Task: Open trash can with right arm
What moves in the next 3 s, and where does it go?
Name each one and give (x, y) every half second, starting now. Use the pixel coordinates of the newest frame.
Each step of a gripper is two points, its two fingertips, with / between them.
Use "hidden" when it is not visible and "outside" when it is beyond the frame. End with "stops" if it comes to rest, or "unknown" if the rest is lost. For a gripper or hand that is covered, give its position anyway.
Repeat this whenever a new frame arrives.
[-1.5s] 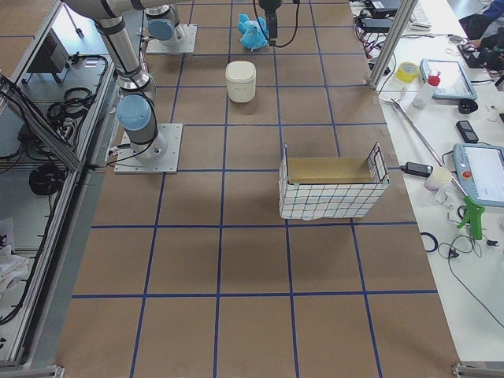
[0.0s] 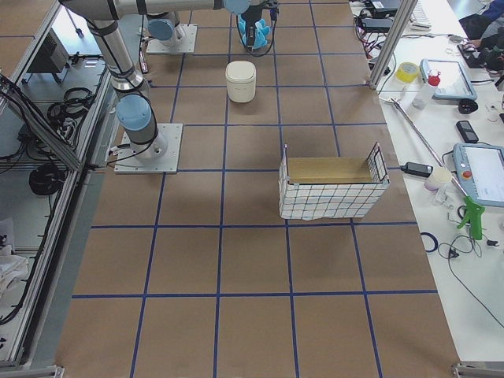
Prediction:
cream trash can lid: (240, 69) (240, 69) (240, 69) (240, 66) (240, 58) stops
black robot gripper: (250, 47)/(250, 46) (243, 65)/(243, 63) (242, 70)/(242, 69) (247, 66)/(247, 64) (257, 53)/(257, 52) (267, 54)/(267, 52) (276, 56)/(276, 54)

